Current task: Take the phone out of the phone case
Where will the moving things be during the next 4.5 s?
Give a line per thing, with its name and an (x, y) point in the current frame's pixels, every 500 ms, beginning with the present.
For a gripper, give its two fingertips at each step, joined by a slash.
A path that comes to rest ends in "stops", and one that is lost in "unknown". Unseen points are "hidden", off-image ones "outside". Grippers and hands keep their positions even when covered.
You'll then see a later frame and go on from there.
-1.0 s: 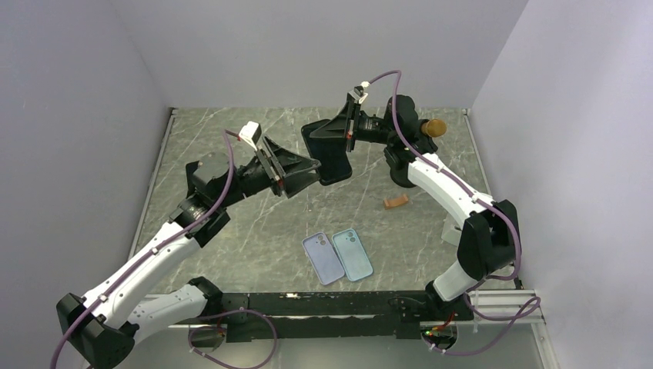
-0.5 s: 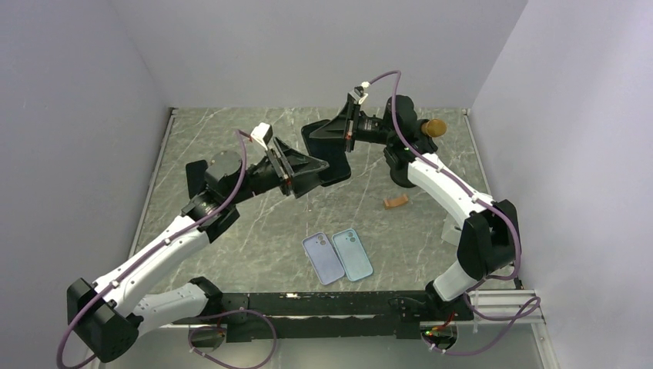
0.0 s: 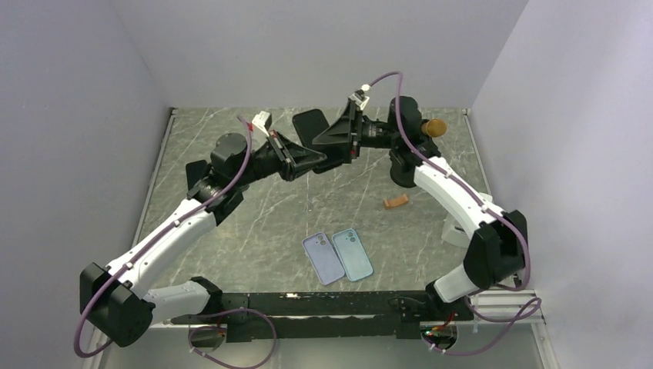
black phone: (317, 141) (309, 133) (303, 128) (302, 129) (280, 129) (255, 153) stops
black phone case: (317, 141) (309, 133) (304, 127) (308, 122) (335, 161) (358, 218) (371, 235) (376, 241) stops
robot's left gripper: (325, 157)/(326, 157) (313, 143)/(313, 143) (312, 141)/(312, 141) (309, 136)/(309, 135) (291, 151)/(291, 150) (263, 172)/(263, 172) (262, 162)/(264, 158) (246, 166)/(261, 150) (250, 181)/(274, 176) (208, 201)/(236, 202)
robot's right gripper: (314, 140)/(317, 153) (337, 149)/(337, 155) (328, 146)/(327, 151) (306, 142)/(306, 143) (343, 176)/(345, 177) (367, 232)/(370, 232) (377, 248)/(380, 248) (380, 255)/(393, 260) (384, 220)/(412, 229) (413, 193)/(441, 203)

